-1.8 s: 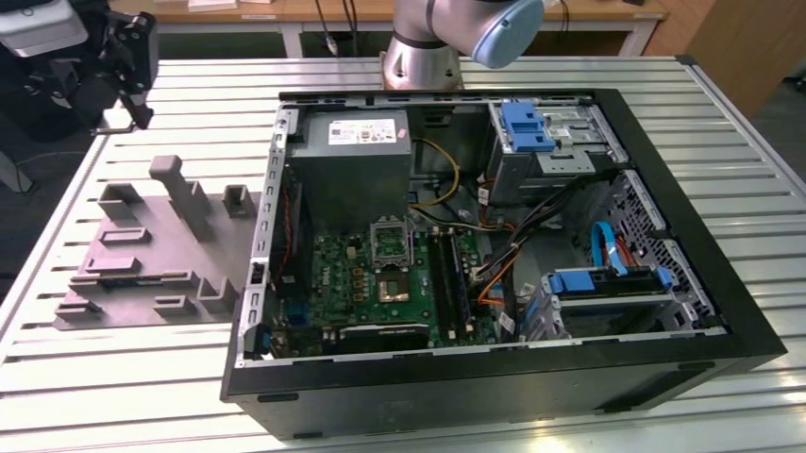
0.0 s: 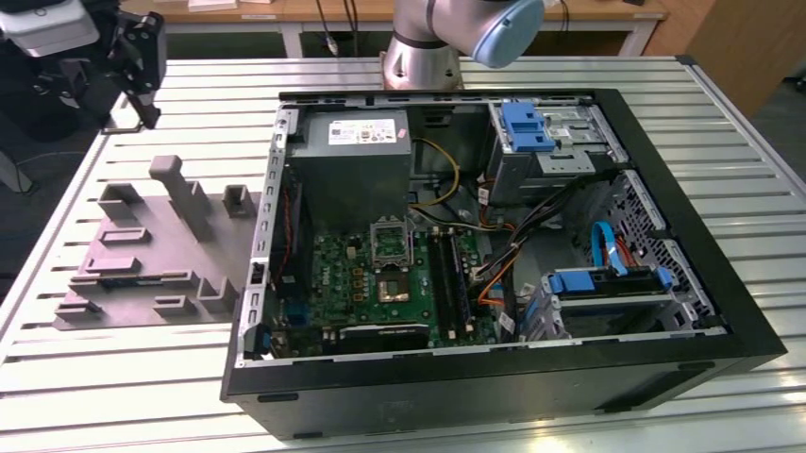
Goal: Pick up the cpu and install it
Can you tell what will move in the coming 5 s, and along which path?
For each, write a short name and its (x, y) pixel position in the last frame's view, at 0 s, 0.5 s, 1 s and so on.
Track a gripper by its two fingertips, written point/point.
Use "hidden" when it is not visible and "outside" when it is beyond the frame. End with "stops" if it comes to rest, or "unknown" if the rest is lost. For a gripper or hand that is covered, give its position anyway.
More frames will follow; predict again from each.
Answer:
square silver CPU chip: (122, 120) (124, 120) (127, 120) (128, 120) (130, 120) (132, 120) (134, 120) stops
gripper: (152, 131)/(111, 133) (154, 131)/(113, 133) (156, 130)/(115, 133) (158, 130)/(117, 133) (160, 130)/(119, 133) (161, 130)/(120, 133) (163, 130)/(122, 132) (165, 130)/(124, 132) stops

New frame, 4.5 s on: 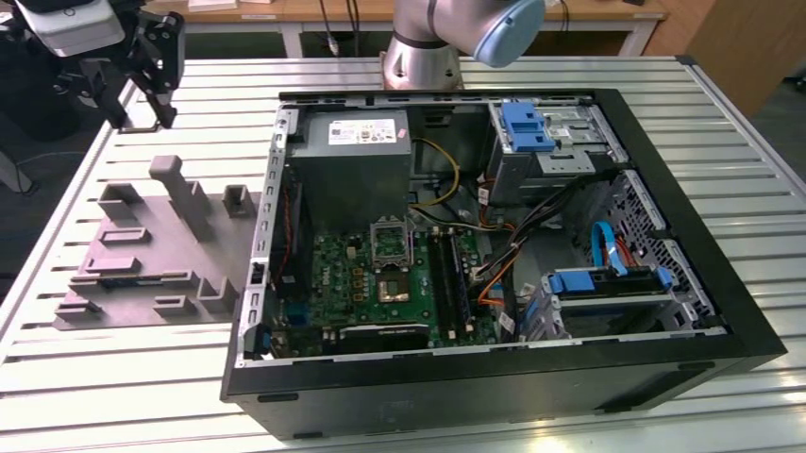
square silver CPU chip: (139, 120) (140, 120) (142, 120) (144, 120) (145, 120) (147, 120) (149, 120) (151, 120) stops
gripper: (168, 130)/(128, 132) (170, 130)/(129, 132) (172, 130)/(131, 132) (173, 130)/(133, 132) (175, 129)/(135, 132) (177, 129)/(137, 132) (179, 129)/(138, 132) (181, 129)/(140, 131) stops

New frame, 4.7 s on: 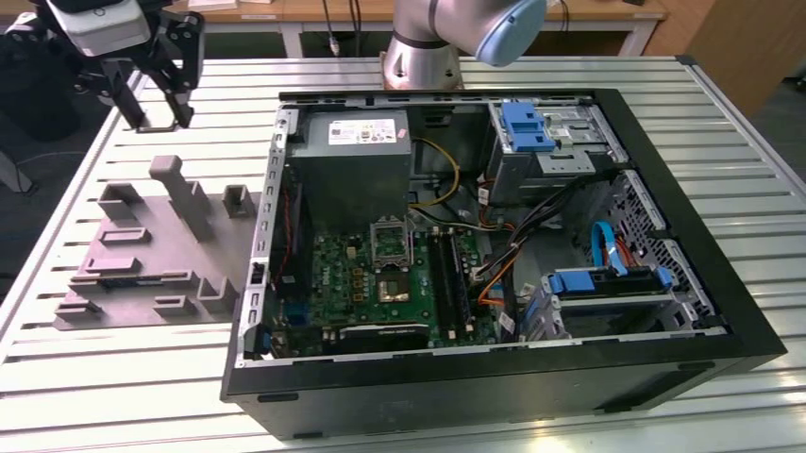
square silver CPU chip: (156, 120) (158, 120) (159, 120) (160, 120) (161, 120) (164, 120) (170, 120) (177, 120) (181, 120) stops
gripper: (186, 129)/(145, 131) (188, 129)/(147, 131) (189, 129)/(148, 131) (190, 129)/(149, 131) (190, 129)/(149, 131) (192, 129)/(151, 131) (199, 128)/(159, 130) (205, 128)/(164, 130) (208, 128)/(168, 130) (212, 128)/(172, 130) (215, 127)/(175, 130)

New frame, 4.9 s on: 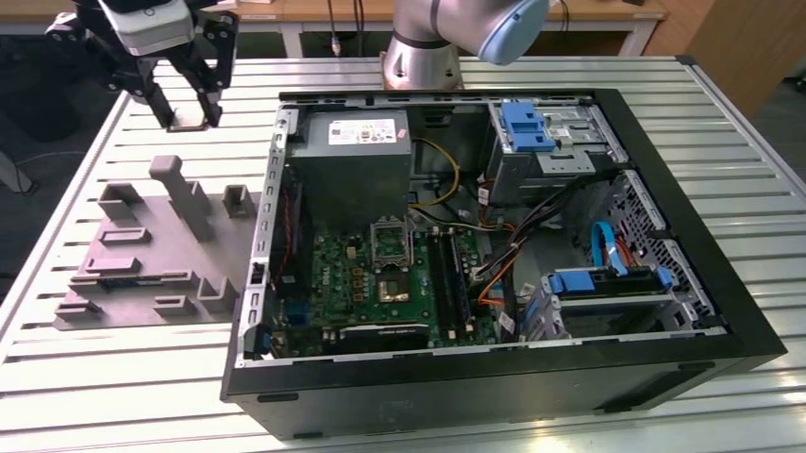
square silver CPU chip: (186, 120) (189, 120) (192, 120) (194, 120) (195, 120) (197, 120) (200, 120) (202, 120) stops
gripper: (215, 127)/(174, 130) (217, 127)/(177, 130) (219, 127)/(179, 129) (221, 127)/(181, 129) (222, 127)/(182, 129) (224, 127)/(184, 129) (227, 127)/(187, 129) (229, 127)/(189, 129) stops

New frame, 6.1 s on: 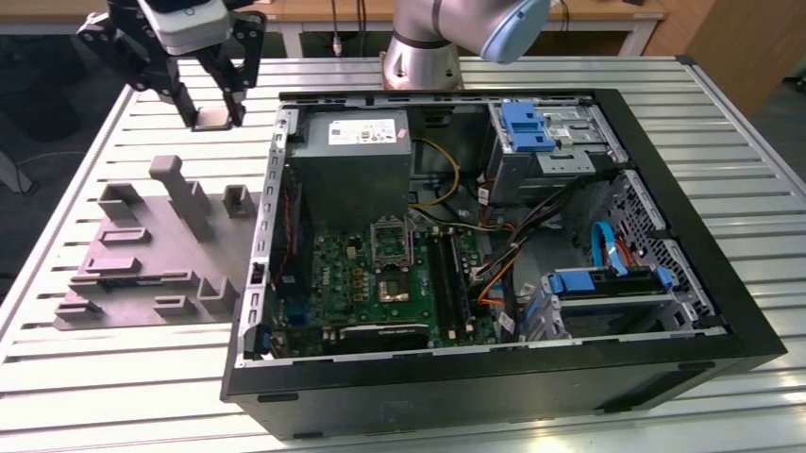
square silver CPU chip: (212, 120) (214, 119) (216, 119) (217, 118) (223, 118) (228, 118) (234, 118) (243, 118) stops
gripper: (238, 126)/(198, 129) (240, 126)/(200, 128) (242, 126)/(202, 128) (244, 126)/(204, 128) (246, 126)/(206, 128) (250, 126)/(210, 128) (259, 125)/(219, 127) (269, 125)/(230, 127) stops

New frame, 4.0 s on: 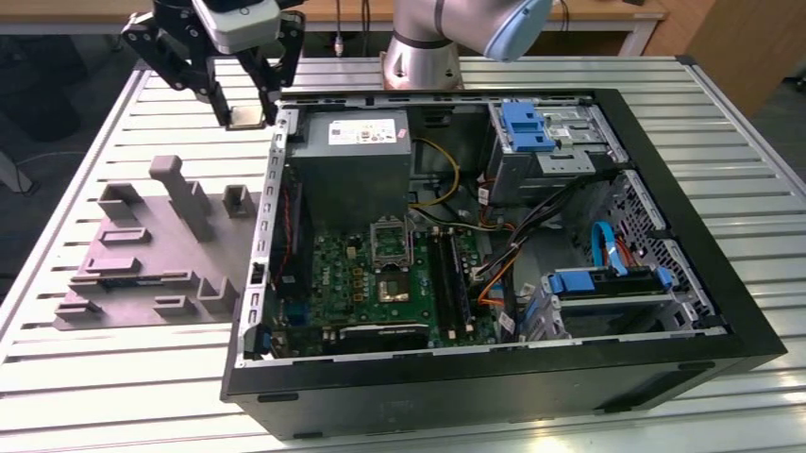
square silver CPU chip: (246, 117) (246, 117) (246, 118) (246, 120) (255, 119) (265, 119) (275, 119) (284, 118) (292, 118) (297, 118) (303, 117)
gripper: (271, 125)/(231, 127) (271, 125)/(231, 127) (271, 125)/(231, 127) (271, 127)/(231, 130) (277, 127)/(237, 129) (289, 127)/(249, 129) (300, 126)/(261, 128) (309, 126)/(269, 128) (317, 125)/(277, 127) (323, 125)/(283, 127) (327, 125)/(288, 127)

